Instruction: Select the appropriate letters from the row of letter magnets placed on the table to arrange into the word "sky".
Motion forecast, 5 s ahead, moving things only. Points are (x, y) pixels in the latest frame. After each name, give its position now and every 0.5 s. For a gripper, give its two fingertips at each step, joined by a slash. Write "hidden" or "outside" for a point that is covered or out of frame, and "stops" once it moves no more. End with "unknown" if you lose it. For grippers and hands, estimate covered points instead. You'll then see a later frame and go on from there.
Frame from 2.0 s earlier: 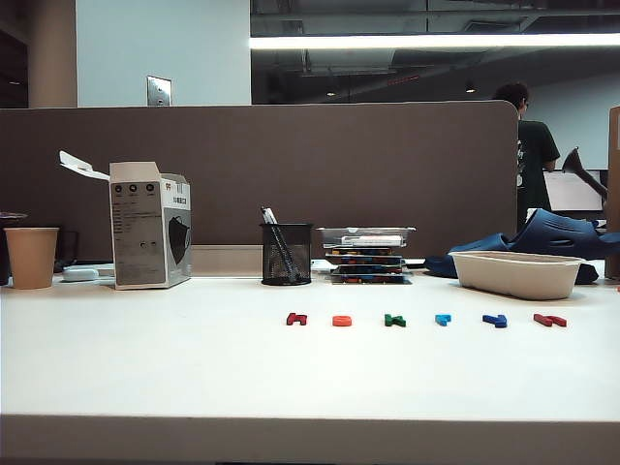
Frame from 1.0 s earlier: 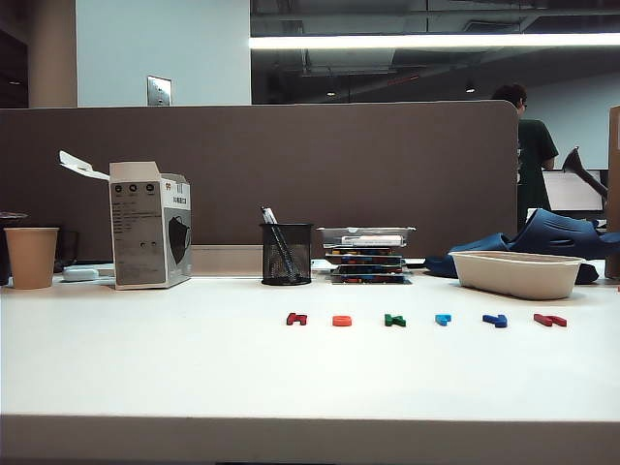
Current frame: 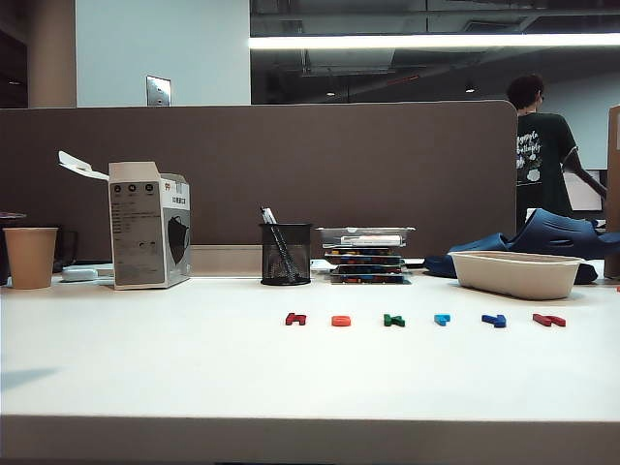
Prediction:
robot's right gripper: outside outside outside outside (444, 64)/(451, 67) (358, 198)/(396, 208) (337, 288)/(377, 294) (327, 289)/(365, 296) (315, 312)/(354, 318) (318, 316)/(355, 321) (336, 323)/(356, 323)

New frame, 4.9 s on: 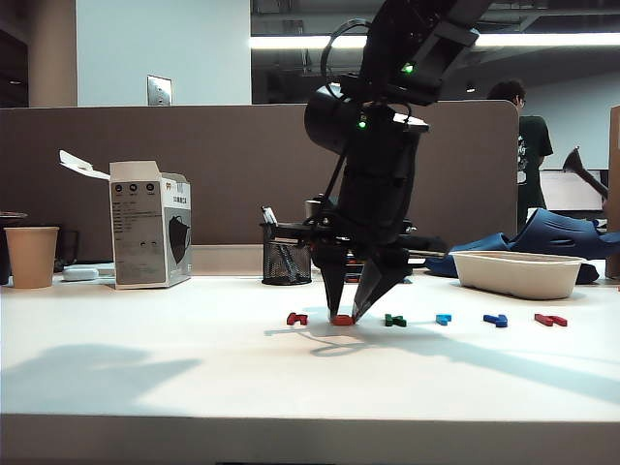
orange letter s magnet: (342, 320) (342, 321) (335, 339) (346, 351) (358, 356) (365, 356) stops
robot's right gripper: (335, 323)/(357, 324) (336, 326)/(350, 327) (331, 351)/(348, 351) (335, 367)/(355, 366) (353, 356)/(391, 353) (345, 287)/(385, 288) (380, 275)/(414, 277) (368, 315)/(401, 317) (376, 319)/(403, 320) (382, 321)/(400, 322) (388, 329)/(407, 330)

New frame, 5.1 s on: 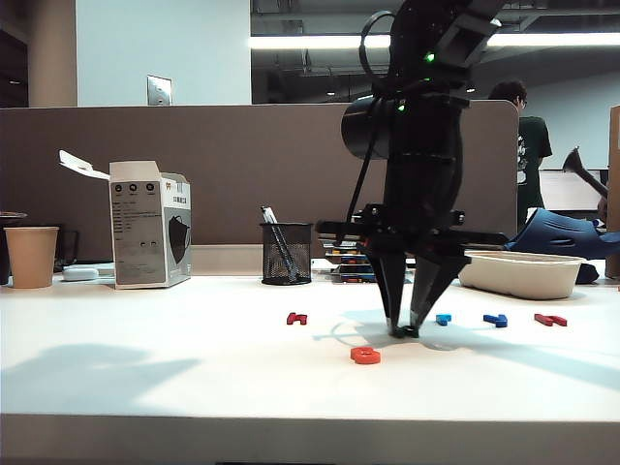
green letter k magnet: (404, 331) (418, 346) (414, 354) stops
dark blue letter y magnet: (496, 321) (496, 321) (496, 321) (496, 321) (496, 321) (496, 321) (496, 321) (496, 321) (496, 321) (512, 321) (514, 321)
robot's right gripper: (391, 331)/(411, 331) (409, 348)/(432, 348) (396, 360)/(421, 359) (408, 355)/(441, 353) (407, 304)/(443, 302) (483, 281)/(514, 279) (475, 294)/(500, 293) (468, 294)/(489, 292) (474, 310)/(493, 308) (481, 321)/(498, 317) (490, 320)/(501, 317)

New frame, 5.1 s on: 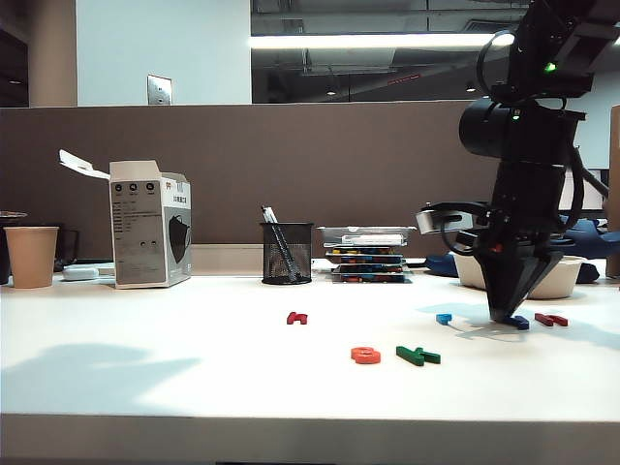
dark blue letter y magnet: (514, 322) (511, 322) (506, 320) (499, 323) (486, 347) (487, 352) (495, 354) stops
robot's right gripper: (497, 319)/(504, 317) (497, 316)/(500, 315) (505, 329)/(509, 329) (476, 316)/(481, 316) (456, 331)/(461, 331) (467, 347)/(472, 347) (458, 349)/(471, 349) (424, 264)/(440, 266) (503, 259)/(507, 259) (532, 330)/(537, 330) (529, 339)/(534, 339)

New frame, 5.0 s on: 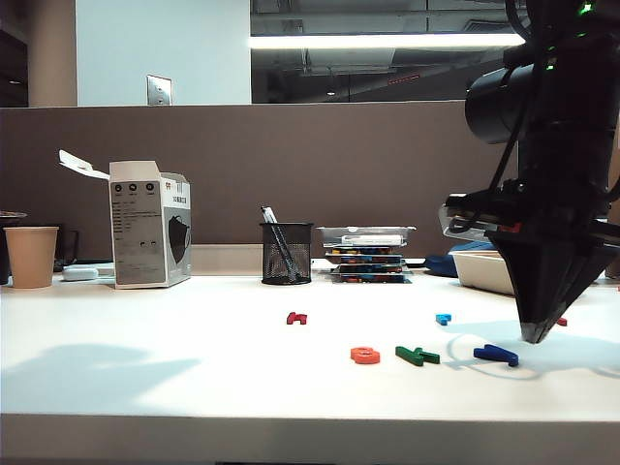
dark blue letter y magnet: (496, 355) (496, 355) (485, 354) (480, 354) stops
robot's right gripper: (530, 339)/(534, 340) (529, 351)/(534, 351) (508, 356)/(513, 357) (536, 357)/(541, 358) (544, 259)/(548, 259) outside outside outside stops

